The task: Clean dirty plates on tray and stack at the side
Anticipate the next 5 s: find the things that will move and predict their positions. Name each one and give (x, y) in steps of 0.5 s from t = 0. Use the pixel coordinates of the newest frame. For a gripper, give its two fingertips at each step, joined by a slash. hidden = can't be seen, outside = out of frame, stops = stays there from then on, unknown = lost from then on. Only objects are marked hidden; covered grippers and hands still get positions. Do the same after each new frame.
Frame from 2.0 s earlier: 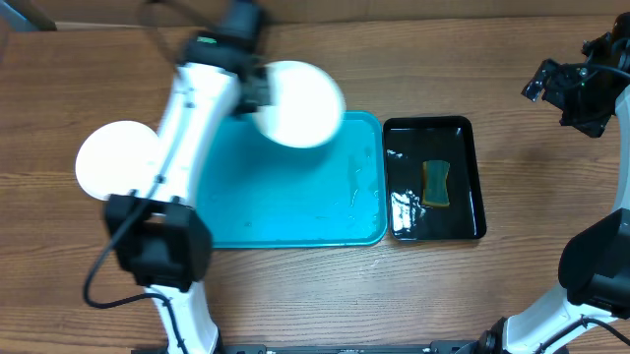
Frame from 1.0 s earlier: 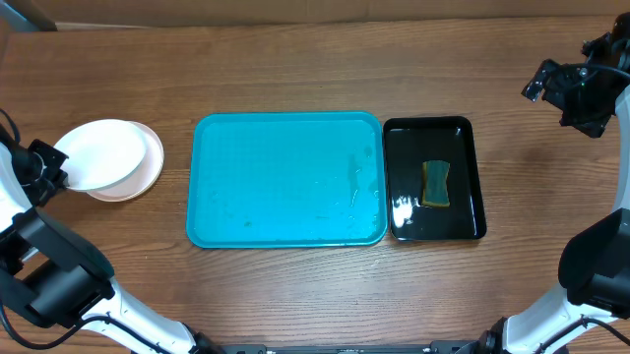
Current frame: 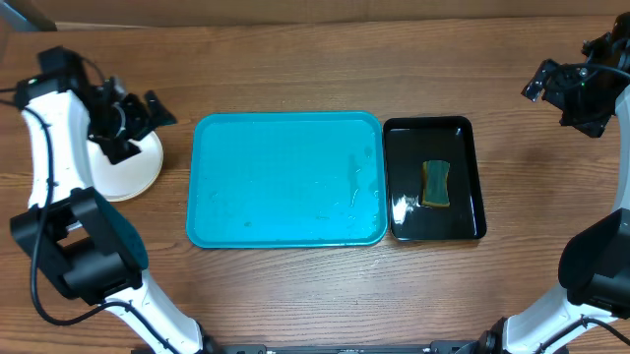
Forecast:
robot's left gripper: (142, 150)/(175, 121) (159, 145)/(194, 119) (159, 145)/(194, 119) (159, 145)/(194, 119) (159, 145)/(194, 119) (159, 145)/(194, 119) (159, 145)/(194, 119) (159, 145)/(194, 119) (159, 145)/(194, 119) (159, 145)/(194, 119) (158, 136)/(198, 114)
robot's right gripper: (524, 94)/(567, 119) (524, 94)/(567, 119) (530, 73)/(580, 96) (578, 207)/outside outside (534, 240)/outside (459, 201)/(519, 183) (453, 204)/(507, 195) stops

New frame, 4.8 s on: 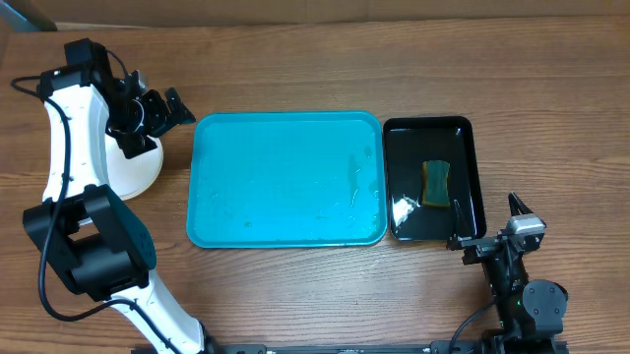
robot's left gripper: (159, 145)/(195, 119) (161, 108)/(215, 95) (142, 169)/(211, 168) (159, 201)/(221, 207) (134, 198)/(205, 215) (170, 194)/(223, 195) (181, 210)/(230, 206) stops

